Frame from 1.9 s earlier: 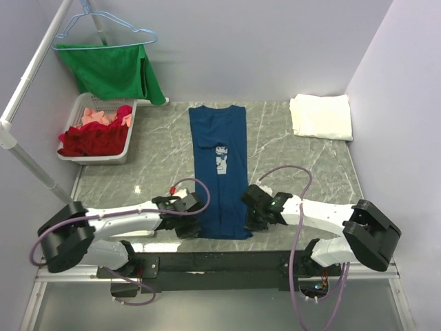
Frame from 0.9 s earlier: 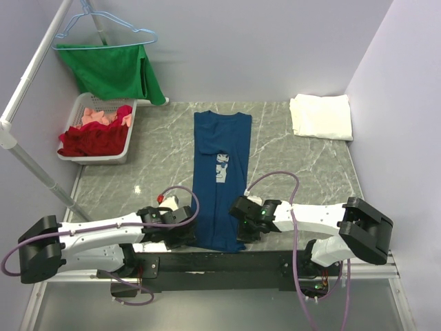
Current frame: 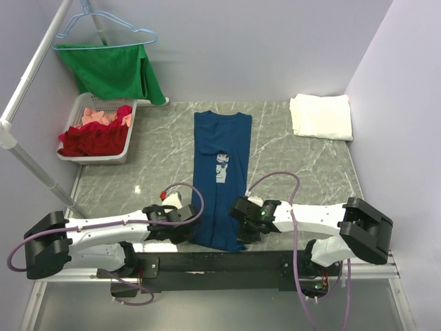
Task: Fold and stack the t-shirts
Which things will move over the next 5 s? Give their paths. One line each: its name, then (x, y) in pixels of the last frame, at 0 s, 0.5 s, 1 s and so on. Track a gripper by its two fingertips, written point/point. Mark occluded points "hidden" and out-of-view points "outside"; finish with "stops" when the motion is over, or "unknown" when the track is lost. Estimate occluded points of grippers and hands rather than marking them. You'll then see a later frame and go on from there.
navy blue t-shirt: (220, 180) (221, 172) (222, 164) (223, 157) (223, 153) stops
robot's left gripper: (189, 237)/(189, 237) (197, 219)/(197, 219) (200, 189)/(200, 189) (200, 172)/(200, 172) (199, 154)/(199, 154) (191, 141)/(204, 136) (192, 158)/(201, 155) (203, 166)/(209, 165) (204, 164)/(210, 162) (203, 150)/(209, 148) (200, 129)/(207, 127)
robot's right gripper: (240, 242)/(240, 242) (249, 231)/(249, 231) (253, 197)/(253, 197) (251, 173)/(251, 173) (247, 159)/(247, 159) (247, 142)/(256, 146) (243, 166)/(251, 168) (237, 171)/(244, 172) (237, 170)/(244, 171) (239, 155)/(245, 156) (245, 140)/(250, 142)

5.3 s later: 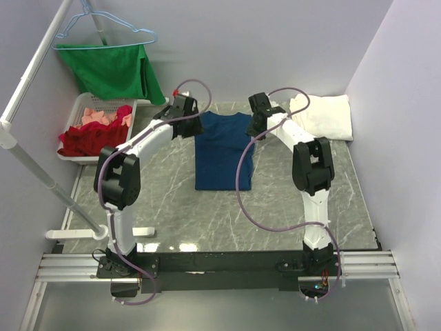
robot's left gripper: (195, 135)/(203, 133) (188, 180)/(197, 178) (192, 184)/(200, 180) (195, 180)/(203, 177) (196, 179)/(204, 176) (197, 180)/(205, 177) (197, 180)/(205, 177) (197, 180)/(205, 177) (194, 185)/(202, 182) (198, 188)/(198, 188) (193, 196)/(193, 196)
robot's right gripper: (250, 135)/(255, 137) (257, 165)/(266, 169) (248, 183)/(256, 185) (244, 183)/(251, 185) (248, 182)/(255, 184) (246, 187)/(253, 189) (240, 183)/(251, 185) (241, 186)/(251, 188) (242, 186)/(247, 187) (244, 186)/(244, 186) (247, 193)/(247, 193)

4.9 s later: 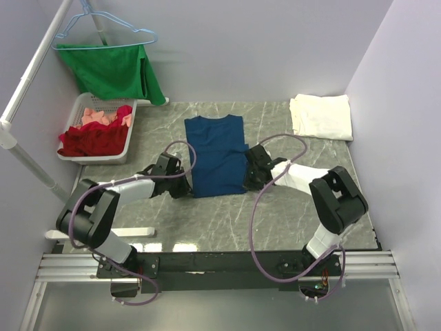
navy blue t-shirt: (217, 157) (220, 167) (219, 176) (218, 167) (218, 161) (218, 157) (218, 153) stops
robot's left gripper: (194, 194)/(194, 194) (190, 201)/(190, 201) (191, 211)/(191, 211) (191, 191)/(191, 191) (188, 158)/(188, 158) (190, 140)/(190, 140) (186, 137)/(195, 134) (177, 138)/(189, 134) (160, 150)/(170, 144) (154, 153)/(164, 146) (153, 153)/(164, 146)
robot's right gripper: (245, 188)/(245, 188) (247, 202)/(247, 202) (248, 207)/(248, 207) (247, 189)/(247, 189) (244, 160)/(244, 160) (240, 139)/(240, 139) (238, 132)/(245, 134) (247, 136)/(261, 140) (242, 146)/(256, 151) (237, 147)/(250, 153) (233, 149)/(244, 154)

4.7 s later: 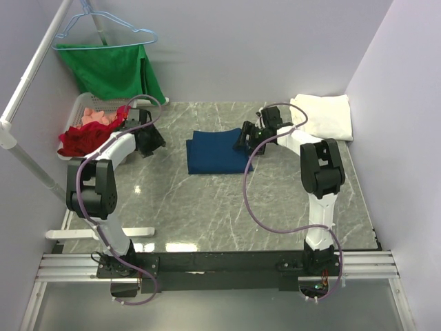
navy blue t-shirt: (218, 152) (217, 152) (214, 152) (230, 146) (268, 131) (297, 117) (307, 114) (323, 113) (322, 118) stops
robot's left gripper: (154, 153)/(164, 146) (153, 153)/(163, 146) (152, 154)/(162, 146) (151, 154)/(161, 147) (151, 154)/(162, 146) (154, 147)/(164, 140) (158, 143)/(167, 136) (165, 144)/(175, 137) (167, 143)/(178, 136) (165, 144)/(182, 135) (166, 141)/(186, 135)
robot's right gripper: (234, 147)/(246, 153) (231, 150)/(240, 154) (227, 157)/(227, 157) (247, 148)/(247, 148) (287, 128)/(287, 128) (310, 104)/(310, 104) (326, 108)/(326, 108) (344, 106)/(344, 106) (335, 103)/(349, 110) (313, 102)/(329, 108) (271, 122)/(288, 126)

